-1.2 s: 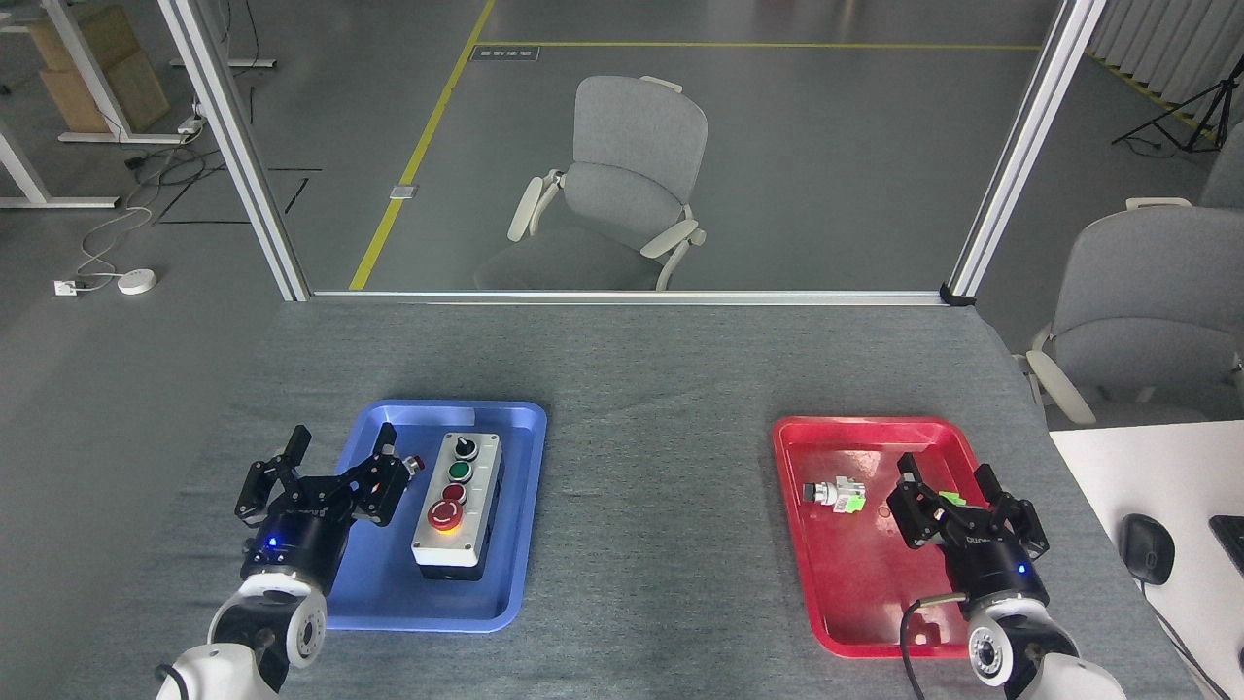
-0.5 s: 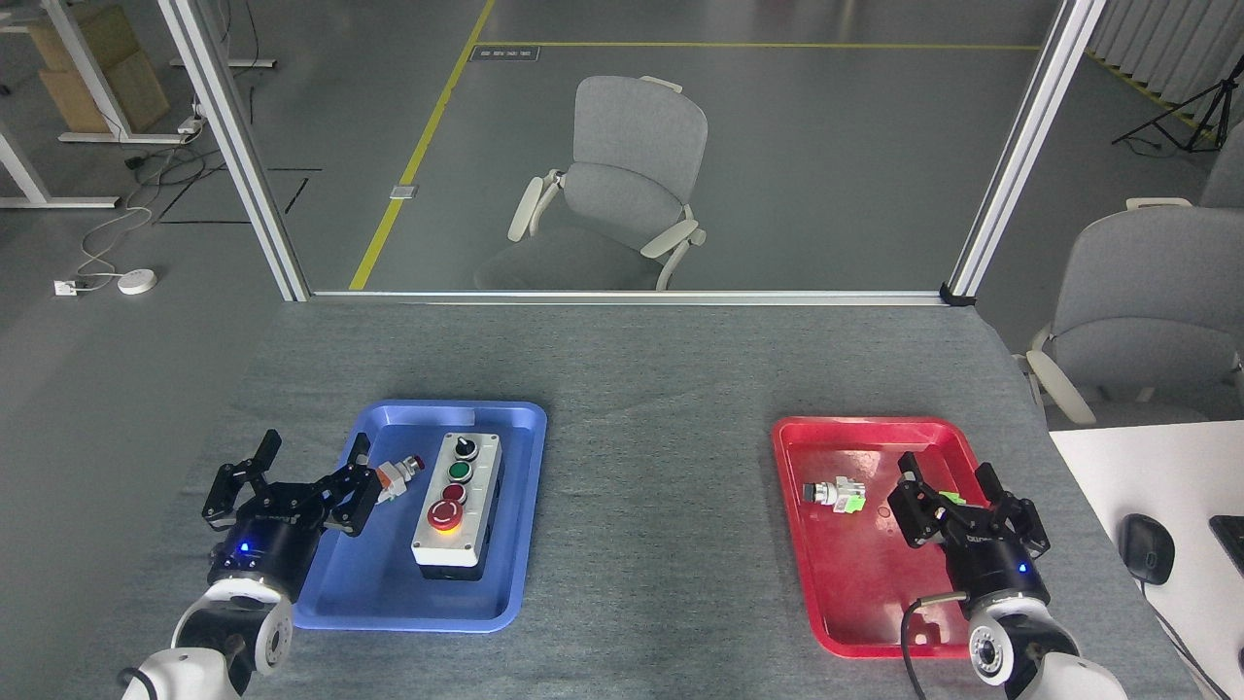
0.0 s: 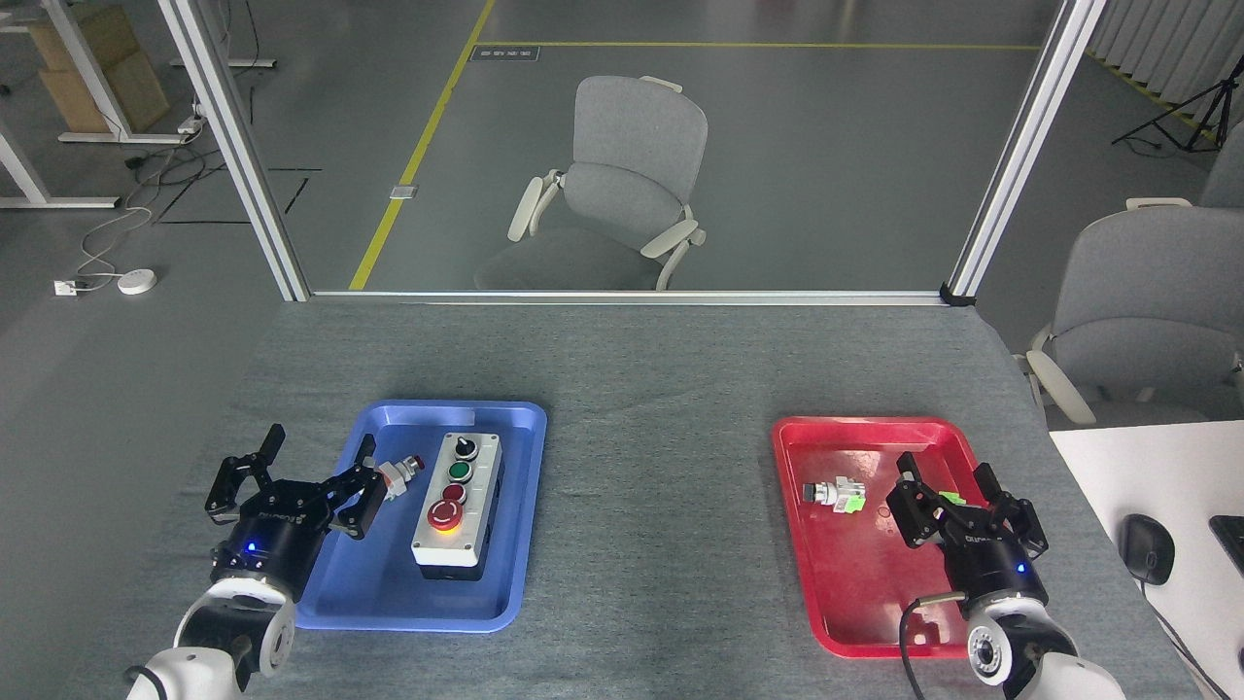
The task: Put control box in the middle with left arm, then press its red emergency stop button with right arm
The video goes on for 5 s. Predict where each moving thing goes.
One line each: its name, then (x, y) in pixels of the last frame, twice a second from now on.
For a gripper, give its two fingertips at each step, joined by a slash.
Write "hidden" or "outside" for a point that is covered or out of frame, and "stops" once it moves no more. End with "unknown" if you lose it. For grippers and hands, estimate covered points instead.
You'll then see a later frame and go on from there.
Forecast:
grey control box with buttons: (457, 506) (457, 506) (457, 506) (457, 506) (457, 506) (457, 506) (457, 506) (457, 505) (461, 497) (497, 472) (602, 466)
robot's left gripper: (280, 428)/(363, 435) (281, 428)/(365, 436) (297, 439)/(378, 448) (352, 456)/(430, 459) (409, 498)/(484, 503) (400, 505)/(474, 506) (404, 514)/(477, 515) (414, 527)/(484, 527) (447, 518)/(464, 519) (464, 480)/(478, 480) (585, 477)/(600, 478)

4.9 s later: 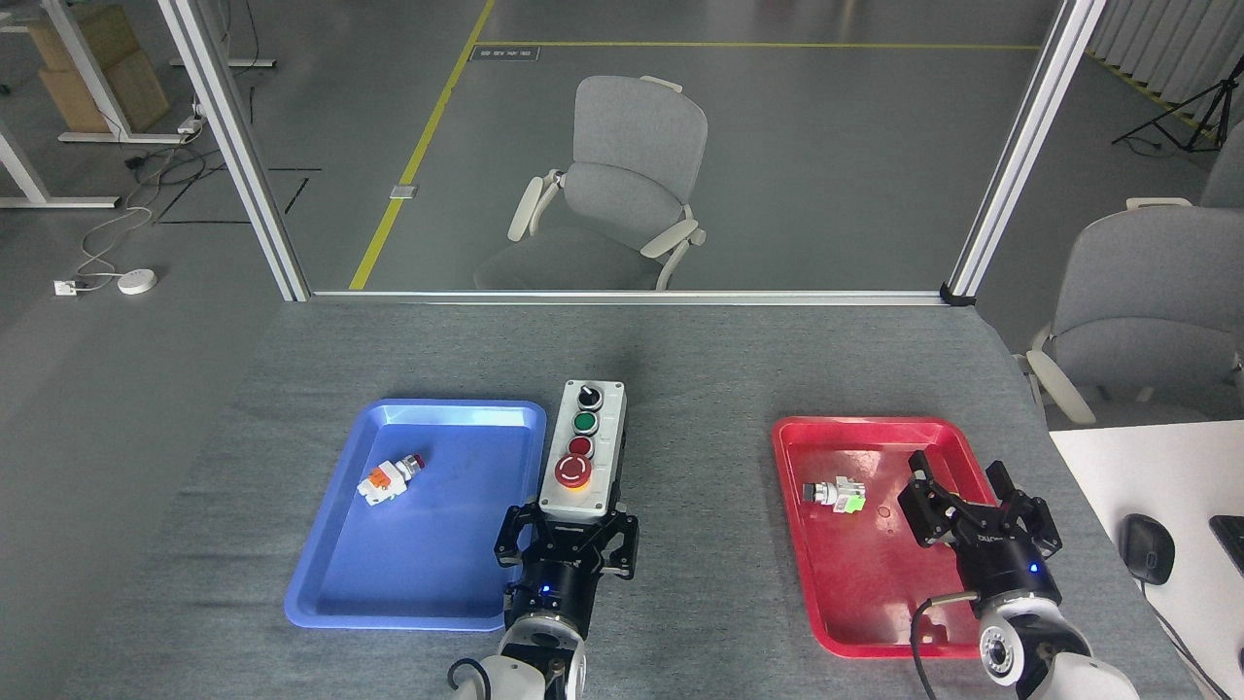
grey control box with buttons: (583, 457) (646, 497) (646, 536) stops
robot's left gripper: (567, 475)/(581, 475) (635, 514)/(651, 516) (627, 556)/(643, 559) (596, 561)/(668, 576) (600, 508)/(676, 519) (484, 444)/(562, 450) (321, 442)/(397, 440) (259, 456)/(336, 454) (254, 487)/(330, 482) stops
robot's right gripper: (988, 464)/(917, 456) (1000, 463)/(928, 455) (1000, 463)/(928, 456) (998, 464)/(927, 457) (998, 459)/(929, 451) (851, 393)/(851, 393) (672, 485)/(672, 485) (637, 540)/(637, 540) (631, 558)/(631, 558) (739, 441)/(686, 460) (918, 441)/(849, 434)

